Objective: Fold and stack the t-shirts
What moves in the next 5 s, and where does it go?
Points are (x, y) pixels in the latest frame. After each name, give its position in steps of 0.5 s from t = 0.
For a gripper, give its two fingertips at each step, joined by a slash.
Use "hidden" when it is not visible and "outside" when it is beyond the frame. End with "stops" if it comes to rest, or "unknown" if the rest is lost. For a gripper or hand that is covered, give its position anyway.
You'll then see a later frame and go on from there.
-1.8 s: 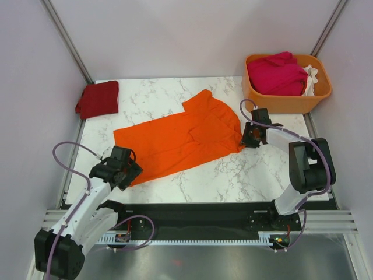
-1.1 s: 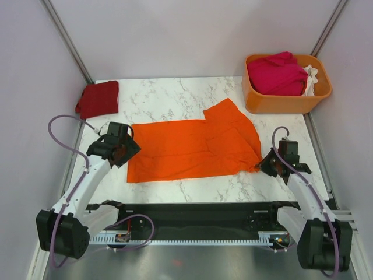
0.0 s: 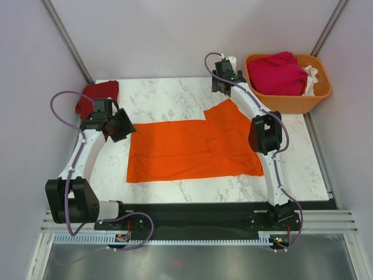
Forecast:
orange t-shirt: (197, 146) (197, 146) (198, 146) (198, 146) (198, 146) (198, 146) (198, 146) (197, 145) (196, 151) (195, 158) (196, 160)
robot's left gripper: (126, 136)/(136, 130) (129, 139)/(138, 134) (129, 139)/(138, 133) (127, 136)/(136, 131) (129, 133)/(138, 129) (130, 129)/(137, 126) (134, 126)/(134, 126) (132, 122)/(132, 122) (128, 131)/(128, 131) (128, 140)/(128, 140) (128, 150)/(128, 150)
robot's right gripper: (219, 88)/(236, 89) (223, 102)/(235, 103) (229, 101)/(230, 101) (227, 105)/(228, 105) (224, 109)/(226, 109) (224, 110)/(225, 110) (224, 110)/(224, 110) (227, 107)/(227, 107) (238, 120)/(238, 120) (244, 139)/(244, 139) (248, 152)/(248, 152)

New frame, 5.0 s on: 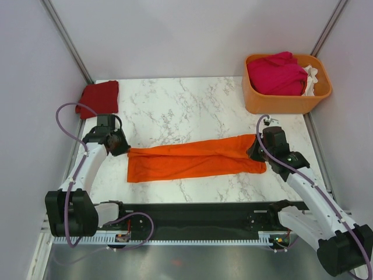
orange t-shirt: (196, 160) (196, 159) (196, 159) (196, 159) (192, 158) (182, 149) (179, 140) (181, 144) (183, 145) stops
robot's left gripper: (128, 150)/(128, 150) (114, 159)/(130, 152) (120, 149)/(133, 143) (127, 156)/(140, 152) (133, 155)/(133, 155) (139, 159)/(139, 159) (154, 180)/(154, 180) (170, 190)/(170, 190) (177, 192)/(177, 192) (172, 197)/(182, 193) (167, 198)/(173, 196)
robot's right gripper: (248, 152)/(248, 152) (242, 156)/(260, 164) (240, 154)/(257, 162) (245, 160)/(262, 169) (249, 161)/(250, 161) (221, 125)/(221, 125) (197, 92)/(197, 92) (183, 86)/(196, 89) (213, 101)/(228, 105) (206, 183)/(219, 184) (200, 197)/(214, 197)

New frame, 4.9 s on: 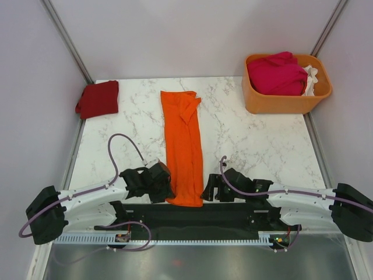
orange t-shirt: (183, 148) (183, 148) (183, 148) (184, 149) (182, 152) (182, 153) (182, 153) (181, 140) (180, 134) stops
robot's left gripper: (165, 199)/(174, 196) (159, 200)/(171, 196) (161, 195)/(172, 193) (173, 198)/(173, 198) (169, 204)/(169, 204) (168, 205)/(168, 205) (166, 203)/(166, 203) (165, 176)/(165, 176) (159, 149)/(159, 149) (163, 134)/(163, 134) (151, 121)/(167, 117)
robot's right gripper: (201, 197)/(214, 198) (198, 195)/(212, 195) (196, 193)/(209, 194) (197, 194)/(206, 195) (195, 205)/(205, 205) (198, 208)/(205, 208) (201, 205)/(201, 205) (200, 171)/(200, 171) (197, 144)/(197, 144) (196, 134)/(196, 134) (197, 117)/(213, 120)

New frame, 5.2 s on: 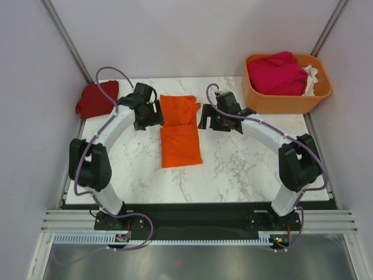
orange t-shirt: (180, 131) (180, 131) (180, 131) (180, 133) (183, 141) (185, 142) (185, 137) (186, 135) (185, 131) stops
robot's left gripper: (146, 129)/(162, 125) (150, 171)/(166, 168) (159, 165)/(168, 163) (167, 164)/(167, 164) (167, 176)/(167, 176) (167, 161)/(167, 161) (170, 136)/(170, 136) (168, 121)/(168, 121) (167, 114)/(174, 111) (158, 102)/(167, 98) (171, 141)/(175, 139)
robot's right gripper: (199, 127)/(215, 129) (194, 160)/(208, 161) (193, 159)/(201, 160) (196, 163)/(196, 163) (202, 177)/(202, 177) (201, 161)/(201, 161) (202, 136)/(202, 136) (202, 126)/(202, 126) (195, 115)/(208, 119) (205, 101)/(212, 103) (191, 119)/(191, 119)

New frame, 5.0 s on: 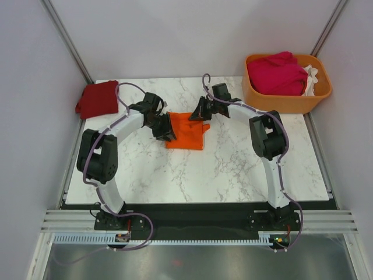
orange t-shirt: (185, 131) (185, 130) (185, 130) (185, 130) (186, 130) (187, 128) (171, 117) (139, 100) (110, 94) (106, 87) (99, 90)
robot's left gripper: (171, 140)/(175, 139) (170, 146)/(174, 144) (158, 125)/(171, 121) (160, 135)/(171, 131) (172, 133)/(175, 131) (180, 132)/(180, 132) (163, 113)/(163, 113) (135, 91)/(135, 91) (100, 88)/(100, 88) (100, 77)/(100, 77) (88, 89)/(90, 87)
robot's right gripper: (190, 119)/(190, 119) (196, 116)/(196, 116) (192, 90)/(200, 96) (203, 107)/(214, 110) (206, 121)/(218, 124) (207, 124)/(219, 127) (209, 126)/(221, 128) (210, 126)/(221, 128) (208, 127)/(219, 129) (205, 130)/(216, 132) (203, 131)/(214, 133)

